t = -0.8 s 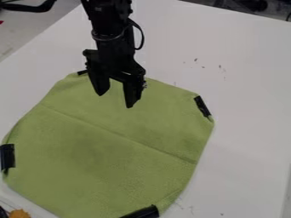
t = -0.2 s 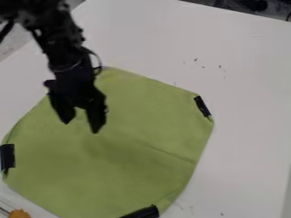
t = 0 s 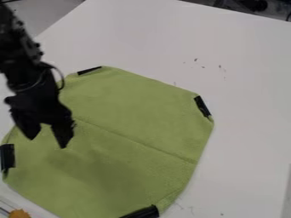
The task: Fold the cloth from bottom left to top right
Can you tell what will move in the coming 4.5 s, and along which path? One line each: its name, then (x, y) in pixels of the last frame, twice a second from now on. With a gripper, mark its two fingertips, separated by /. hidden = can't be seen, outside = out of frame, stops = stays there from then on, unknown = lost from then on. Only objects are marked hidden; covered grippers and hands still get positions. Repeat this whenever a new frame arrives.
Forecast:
green cloth with black tape: (108, 143) (108, 143) (107, 143) (105, 143) (101, 143) (105, 142) (121, 140) (127, 137) (129, 136) (129, 135)
black robot gripper: (32, 139)/(63, 147) (5, 154)/(17, 165) (0, 163)/(9, 172) (0, 164)/(8, 170) (1, 149)/(8, 153) (18, 131)/(25, 134) (77, 124)/(84, 127) (102, 121)/(109, 124) (107, 110)/(127, 116) (128, 101)/(157, 108)

